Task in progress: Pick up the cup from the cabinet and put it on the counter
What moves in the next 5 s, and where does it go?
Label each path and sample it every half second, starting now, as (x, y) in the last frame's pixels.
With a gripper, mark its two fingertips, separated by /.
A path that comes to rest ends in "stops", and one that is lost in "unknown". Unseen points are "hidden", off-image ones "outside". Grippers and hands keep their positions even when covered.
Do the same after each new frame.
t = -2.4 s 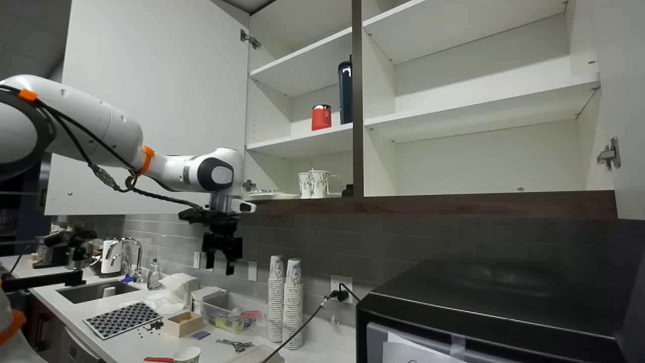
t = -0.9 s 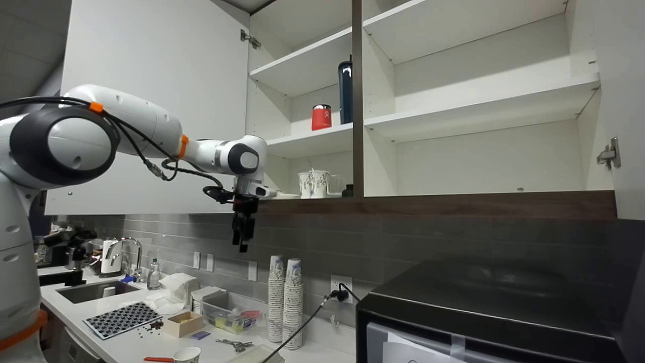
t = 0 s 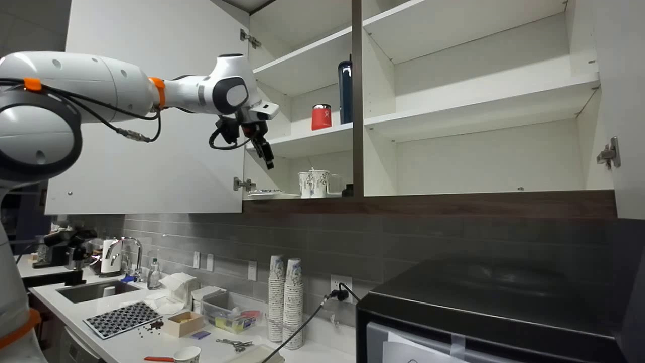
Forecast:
patterned white paper cup: (319, 184) (319, 184) (319, 184) (319, 184) (319, 184) (319, 184) (319, 183) (319, 180) (319, 177) (310, 170) (298, 172)
thin white plastic utensil: (317, 180) (317, 180) (317, 180) (317, 180) hidden hidden hidden (310, 173) (310, 171) (302, 163) (289, 163)
gripper: (272, 169)/(263, 159) (292, 162)/(282, 150) (308, 166)/(297, 157) (311, 172)/(301, 163) (313, 173)/(305, 164) (317, 175)/(310, 166) (319, 179)/(316, 172) (319, 179)/(318, 178) (320, 175)/(320, 175) (314, 168)/(314, 168) (304, 159)/(303, 158)

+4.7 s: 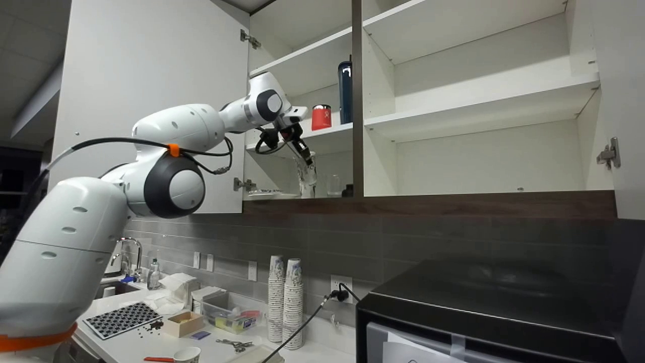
patterned white paper cup: (306, 167) (293, 174) (284, 190) (282, 220) (281, 226) (276, 267) (281, 300) (283, 340) (287, 358) hidden hidden
thin white plastic utensil: (298, 160) (284, 164) (275, 178) (271, 206) (271, 212) (268, 250) (273, 284) (275, 324) (278, 352) (281, 356) (282, 357)
gripper: (311, 164)/(311, 164) (300, 160)/(300, 160) (294, 185)/(293, 185) (293, 212)/(292, 212) (293, 217)/(292, 217) (290, 257)/(289, 257) (295, 293)/(294, 292) (296, 330)/(295, 330) outside outside outside/(306, 361)

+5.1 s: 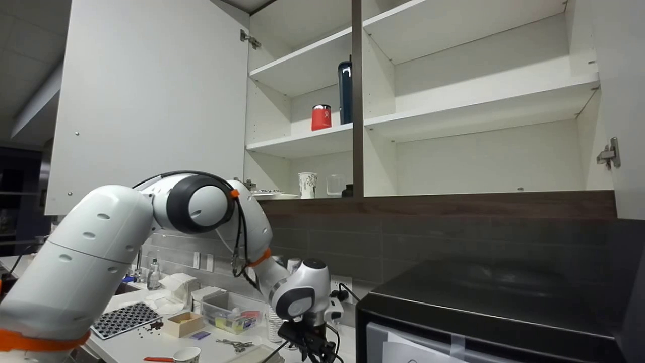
thin white plastic utensil: (282, 357) (282, 357) (282, 357) (282, 357) (283, 358) (285, 360) (287, 355) (292, 344) (300, 344) (309, 356) hidden
gripper: outside/(305, 360) (303, 361)/(281, 345) (296, 362)/(272, 348) outside/(269, 357) outside outside (286, 348)/(284, 347) (289, 328)/(287, 327) (302, 321)/(301, 321) (310, 349)/(308, 348) outside

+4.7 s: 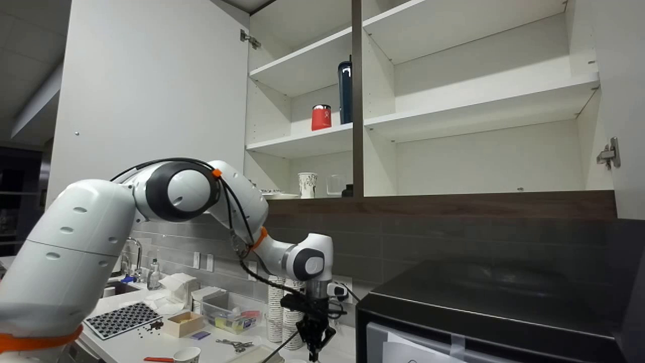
gripper: (315, 360)/(313, 360) outside (321, 359)/(297, 350) (297, 303)/(274, 296) (278, 267)/(257, 257) (268, 248)/(249, 237) (257, 233)/(239, 219) (257, 192)/(241, 179) (267, 177)/(252, 165) (273, 176)/(259, 164) (287, 179)/(275, 168)

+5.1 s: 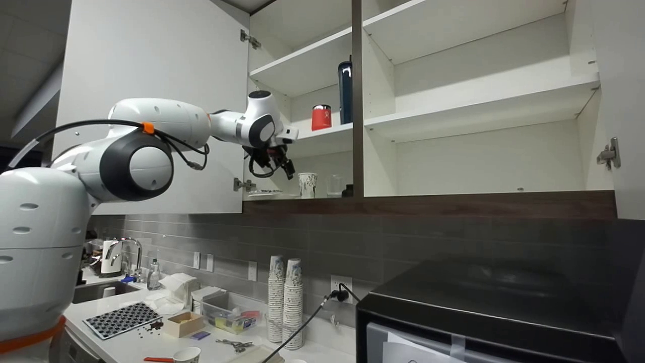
patterned white paper cup: (307, 186) (307, 186) (307, 186) (307, 186) (307, 186) (304, 184) (299, 179) (290, 180) (272, 186) (261, 201) (265, 223)
gripper: (291, 178)/(279, 168) (299, 178)/(288, 168) (305, 179)/(294, 170) (313, 180)/(302, 171) (318, 181)/(312, 177) (314, 178)/(314, 178) (311, 171)/(311, 170) (303, 172)/(302, 171) (283, 178)/(283, 177) (278, 195)/(277, 195) (280, 215)/(279, 215)

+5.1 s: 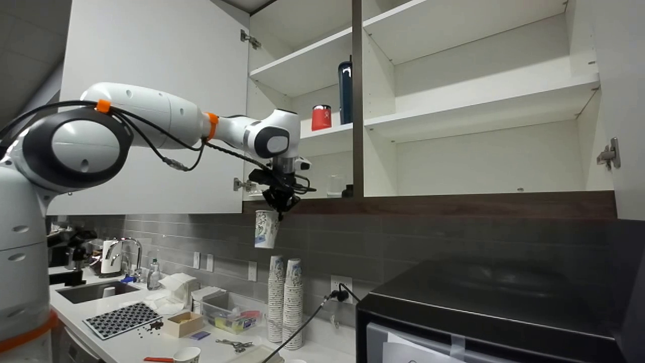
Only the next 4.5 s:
patterned white paper cup: (266, 229) (266, 263) (261, 299) (266, 314) (272, 329) (282, 342) (290, 352) (294, 359) stops
gripper: (281, 221)/(280, 220) (280, 250)/(279, 249) (275, 287)/(274, 287) (276, 287)/(275, 287) (284, 310)/(283, 310) (292, 326)/(291, 326) (305, 335)/(304, 334) (311, 343)/(306, 341) (320, 342)/(301, 336) (317, 355)/(293, 342)

